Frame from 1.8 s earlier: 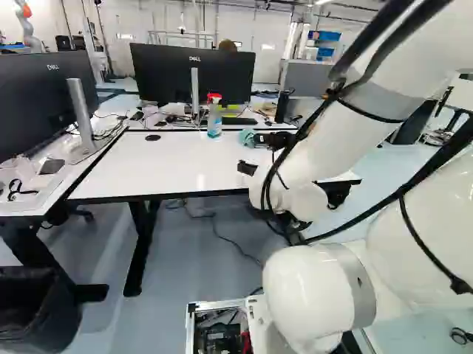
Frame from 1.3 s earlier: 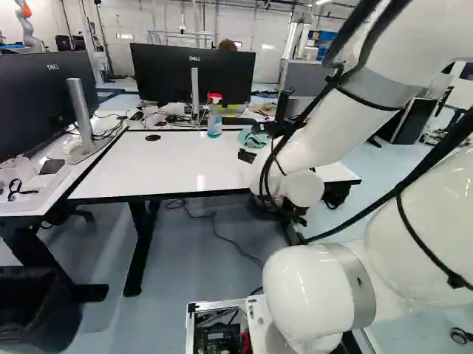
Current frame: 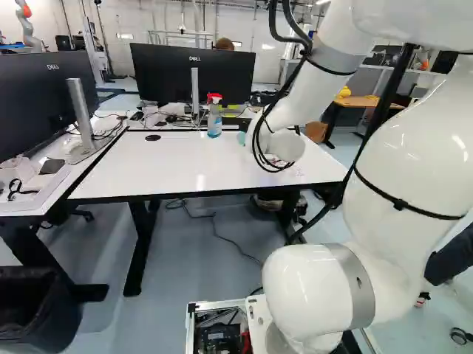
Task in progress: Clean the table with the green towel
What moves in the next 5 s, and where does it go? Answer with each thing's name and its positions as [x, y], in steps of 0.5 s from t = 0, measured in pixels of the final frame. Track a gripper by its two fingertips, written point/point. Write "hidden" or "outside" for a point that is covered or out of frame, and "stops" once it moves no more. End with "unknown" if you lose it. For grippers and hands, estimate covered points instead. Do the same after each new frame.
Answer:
robot's right gripper: [244, 125]/[272, 126] [247, 121]/[275, 122] [248, 118]/[274, 120] [247, 121]/[272, 123] [244, 127]/[268, 128] [242, 132]/[264, 134] [241, 136]/[263, 139] [245, 137]/[258, 139] [250, 137]/[253, 137] [251, 131]/[254, 131] [252, 125]/[254, 125]

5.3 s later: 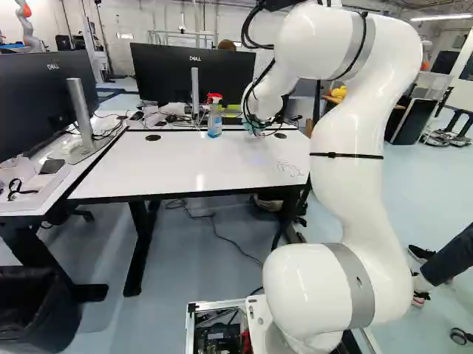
green towel: [255, 128] [256, 126] [259, 128] [265, 131] [272, 134] [281, 139] [291, 143] [295, 146] [296, 147] [295, 153] [294, 158]
robot's right gripper: [252, 121]/[255, 122] [254, 119]/[256, 120] [257, 123]/[260, 123] [263, 126]/[266, 127] [270, 130]/[273, 131] [280, 134]/[283, 135] [290, 138]/[293, 139] [295, 140]/[298, 140] [295, 140]/[298, 140] [294, 146]/[297, 146] [293, 151]/[296, 151]

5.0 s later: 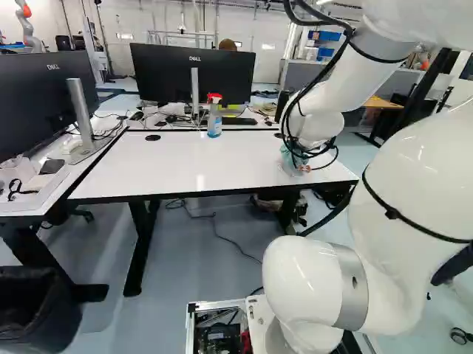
green towel: [294, 158] [293, 163] [291, 167] [290, 170] [292, 173] [298, 172] [298, 168] [294, 164] [290, 159] [280, 159] [276, 162]
robot's right gripper: [293, 151]/[296, 151] [291, 157]/[294, 158] [290, 164]/[293, 164] [289, 170]/[292, 171] [289, 173]/[293, 174] [300, 174]/[303, 175] [300, 168]/[303, 169] [295, 162]/[298, 162] [287, 157]/[290, 158] [277, 156]/[280, 157] [272, 160]/[275, 160]

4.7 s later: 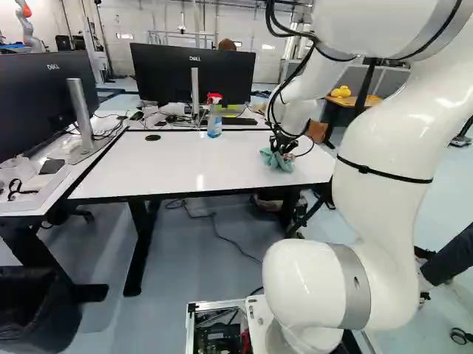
green towel: [276, 159] [276, 164] [282, 168] [291, 170] [293, 168] [291, 163] [284, 159] [277, 158] [271, 160] [274, 165] [276, 167]
robot's right gripper: [274, 157]/[277, 158] [273, 162]/[276, 162] [279, 168]/[282, 169] [291, 171]/[294, 172] [296, 167]/[299, 168] [290, 161]/[293, 161] [283, 156]/[286, 157] [273, 155]/[276, 156] [269, 159]/[272, 159] [272, 165]/[275, 165] [276, 168]/[279, 168]

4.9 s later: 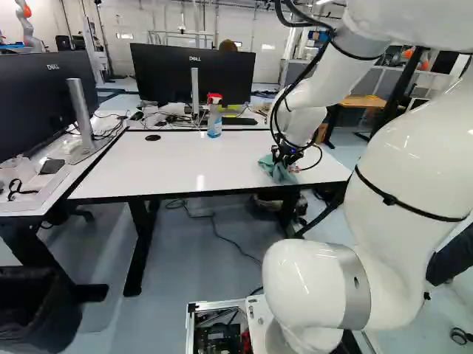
green towel: [277, 168] [270, 164] [264, 161] [257, 160] [250, 159] [247, 159] [249, 158] [252, 158] [261, 157] [271, 157] [278, 156]
robot's right gripper: [276, 168]/[279, 168] [274, 165]/[277, 166] [264, 156]/[267, 156] [253, 153]/[256, 154] [245, 153]/[248, 154] [244, 155]/[247, 155] [244, 156]/[247, 156] [250, 153]/[253, 154] [261, 152]/[263, 152] [271, 151]/[274, 152] [280, 150]/[283, 151]

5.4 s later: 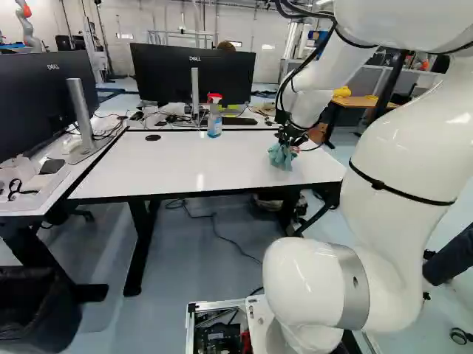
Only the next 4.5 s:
green towel: [282, 156] [282, 160] [282, 161] [283, 162] [286, 164] [294, 167] [298, 163] [293, 158] [286, 157] [280, 159]
robot's right gripper: [282, 150]/[285, 151] [282, 156]/[285, 157] [282, 160]/[285, 161] [281, 163]/[284, 164] [285, 168]/[288, 169] [295, 170]/[298, 171] [298, 165]/[301, 167] [293, 160]/[296, 161] [285, 157]/[287, 158] [278, 160]/[281, 161]

